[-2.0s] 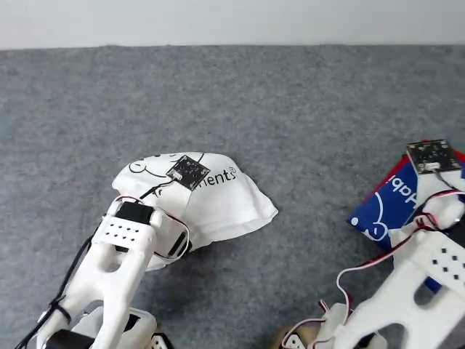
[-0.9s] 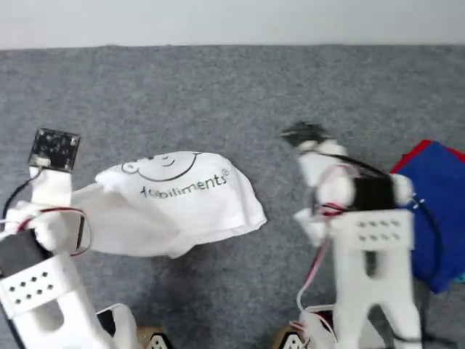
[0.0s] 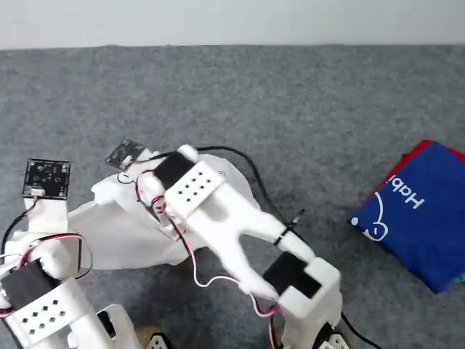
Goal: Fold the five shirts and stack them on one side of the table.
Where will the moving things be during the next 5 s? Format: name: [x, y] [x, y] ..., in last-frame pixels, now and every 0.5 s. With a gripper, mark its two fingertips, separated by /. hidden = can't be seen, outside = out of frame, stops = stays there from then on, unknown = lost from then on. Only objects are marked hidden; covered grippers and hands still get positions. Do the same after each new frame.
white printed T-shirt: [163, 214] [173, 212] [174, 212] stops
right gripper: [173, 230]/[182, 220] [240, 210]/[248, 204] [198, 207]/[206, 198] [170, 216]/[179, 207] [183, 220]/[189, 213] [211, 194]/[217, 188] [224, 179]/[231, 171] [208, 193]/[219, 179] [209, 209]/[217, 195] [220, 205]/[227, 194] [222, 192]/[229, 182]

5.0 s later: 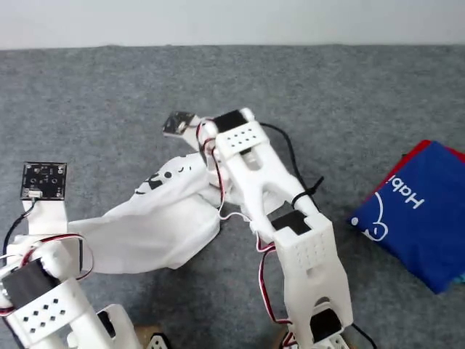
white printed T-shirt: [176, 214] [176, 214] [176, 214] [176, 214] [176, 195] [179, 160] [186, 149] [196, 183] [209, 195] [211, 172] [213, 161]
left gripper: [71, 261]/[76, 262] [71, 261]/[76, 262] [71, 261]/[76, 262] [70, 258]/[74, 259] [54, 219]/[59, 220] [22, 131]/[27, 133] [0, 57]/[3, 60] [0, 62]/[3, 65] [81, 57]/[90, 68] [102, 34]/[111, 44] [124, 36]/[131, 43]
right gripper: [222, 192]/[229, 182] [226, 188]/[233, 177] [229, 185]/[236, 172] [229, 184]/[233, 178] [258, 142]/[261, 138] [326, 95]/[330, 93] [396, 87]/[403, 86] [413, 113]/[418, 111] [360, 113]/[364, 110] [345, 75]/[349, 71] [332, 58]/[336, 52]

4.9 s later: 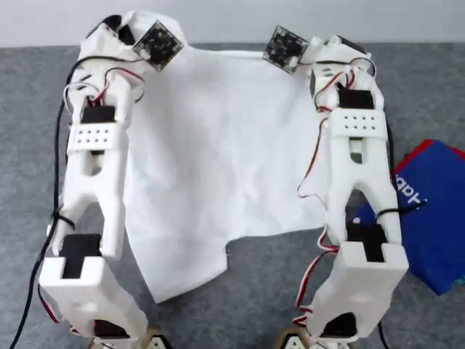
white printed T-shirt: [212, 154] [214, 186] [217, 207] [219, 208] [221, 209] [221, 209] [221, 209] [222, 206] [225, 201] stops
left gripper: [119, 17]/[127, 25] [143, 113]/[148, 116] [157, 201]/[161, 206] [161, 227]/[163, 232] [164, 253]/[166, 258] [156, 219]/[160, 236] [137, 201]/[149, 214] [131, 209]/[141, 217] [111, 205]/[122, 209] [44, 215]/[61, 216] [25, 230]/[43, 227]
right gripper: [333, 45]/[338, 39] [324, 109]/[328, 105] [325, 162]/[328, 158] [333, 178]/[336, 173] [340, 194]/[343, 189] [328, 183]/[338, 170] [312, 164]/[325, 153] [310, 157]/[320, 148] [302, 142]/[312, 134] [263, 157]/[274, 148] [225, 218]/[233, 204]

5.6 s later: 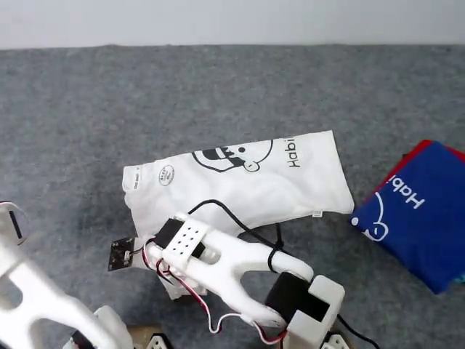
white printed T-shirt: [225, 201] [225, 203] [227, 196] [234, 187] stops
left gripper: [3, 247]/[20, 241] [0, 259]/[11, 252] [0, 259]/[11, 252] [0, 259]/[11, 252] [0, 259]/[11, 252] [0, 259]/[11, 252] [0, 259]/[11, 252] [0, 259]/[11, 252] [1, 259]/[13, 251] [1, 257]/[13, 250] [1, 252]/[13, 246]
right gripper: [179, 290]/[183, 272] [181, 274]/[183, 268] [174, 246]/[177, 241] [182, 195]/[187, 187] [178, 190]/[184, 179] [170, 194]/[175, 185] [166, 192]/[171, 184] [161, 199]/[164, 191] [181, 179]/[186, 171] [220, 175]/[229, 167] [295, 156]/[313, 152]

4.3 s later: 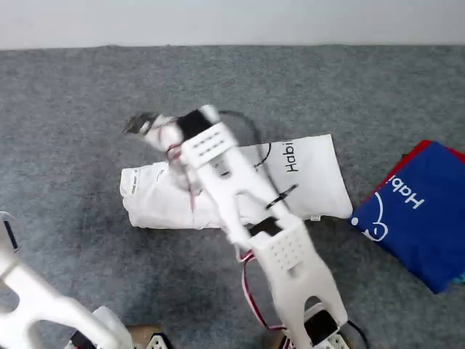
white printed T-shirt: [234, 186] [234, 186] [234, 186] [230, 187] [210, 187] [187, 191] [182, 191] stops
left gripper: [1, 258]/[16, 251] [0, 256]/[9, 250] [3, 247]/[20, 241] stops
right gripper: [182, 187]/[188, 178] [276, 156]/[291, 151] [305, 164]/[323, 161] [299, 169]/[305, 167] [233, 153]/[238, 150] [166, 171]/[171, 166] [152, 179]/[159, 169] [179, 176]/[186, 165] [139, 209]/[143, 200] [129, 209]/[135, 199] [122, 218]/[128, 210]

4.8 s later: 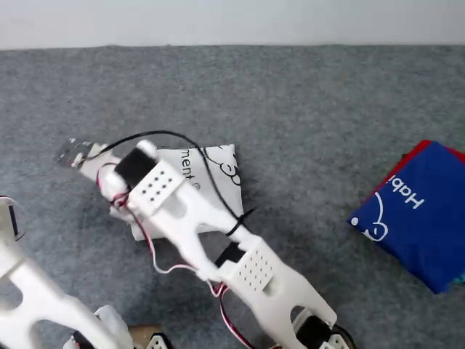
right gripper: [121, 214]/[127, 205] [123, 224]/[128, 216] [130, 223]/[134, 216] [129, 222]/[133, 216] [122, 236]/[127, 229] [123, 223]/[128, 215] [171, 199]/[177, 191] [213, 203]/[219, 197] [171, 188]/[177, 181] [143, 200]/[149, 194] [157, 187]/[163, 181]

